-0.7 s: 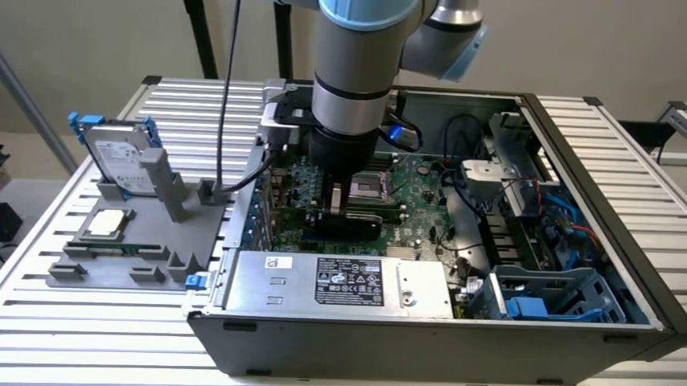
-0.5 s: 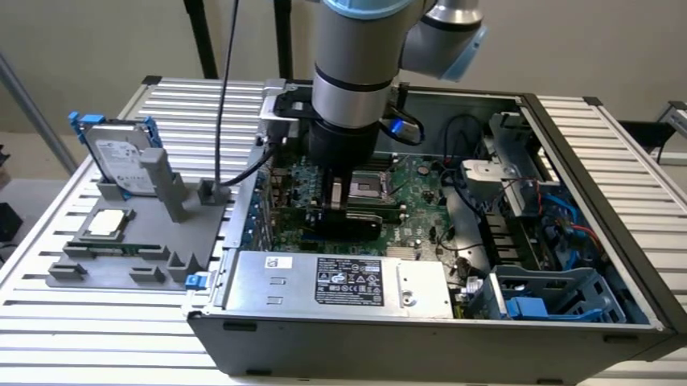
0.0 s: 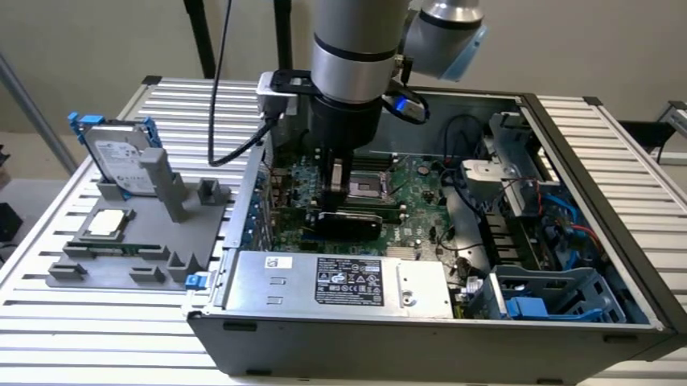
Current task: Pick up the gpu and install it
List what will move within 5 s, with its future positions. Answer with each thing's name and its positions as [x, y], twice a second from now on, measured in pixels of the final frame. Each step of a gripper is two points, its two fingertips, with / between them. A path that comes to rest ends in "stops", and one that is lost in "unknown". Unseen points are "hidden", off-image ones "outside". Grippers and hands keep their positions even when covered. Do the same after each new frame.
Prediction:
gripper: [330, 197]/[329, 211] [326, 192]/[325, 203] [315, 197]/[315, 198] [304, 197]/[304, 197] [291, 196]/[291, 197] [282, 195]/[282, 195] [280, 195]/[279, 196] [277, 195]/[277, 195] [275, 194]/[275, 194] stops

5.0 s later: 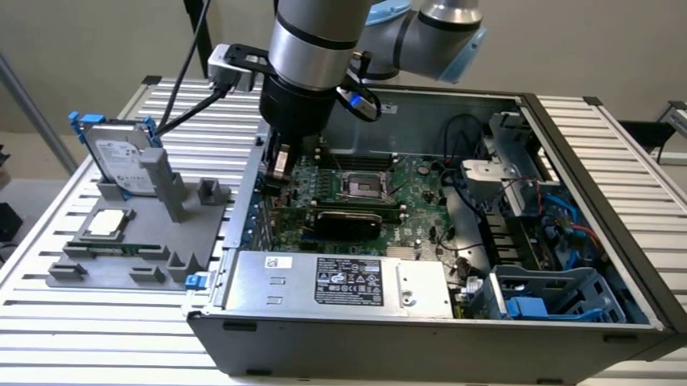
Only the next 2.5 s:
gripper: [272, 192]/[272, 192] [272, 193]/[272, 193] [272, 194]/[272, 194] [277, 190]/[277, 191] [290, 192]/[290, 193] [304, 194]/[304, 194]

